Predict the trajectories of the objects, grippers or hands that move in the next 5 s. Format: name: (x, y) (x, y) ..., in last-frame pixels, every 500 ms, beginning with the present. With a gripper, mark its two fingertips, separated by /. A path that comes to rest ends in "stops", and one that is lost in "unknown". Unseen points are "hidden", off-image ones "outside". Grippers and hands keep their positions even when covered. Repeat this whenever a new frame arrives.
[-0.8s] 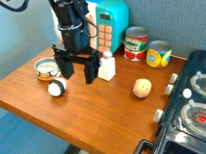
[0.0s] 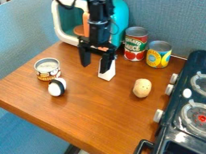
white salt shaker with silver cap: (107, 66) (107, 66) (107, 66) (107, 66) (107, 66) (105, 67) (112, 85) (121, 108) (133, 124) (121, 129) (115, 131)
black robot gripper: (85, 67)/(102, 73) (93, 57)/(109, 64) (96, 52)/(112, 59) (97, 52)/(111, 59) (98, 58)/(111, 64) (97, 62)/(108, 67) (102, 80)/(115, 86) (109, 102)/(123, 108) (120, 119)/(136, 125) (110, 124)/(127, 133) (104, 125)/(125, 135)

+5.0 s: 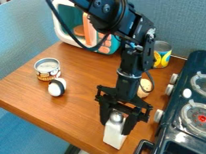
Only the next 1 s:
black robot gripper: (104, 125)/(125, 135) (101, 117)/(127, 128) (77, 92)/(102, 100)

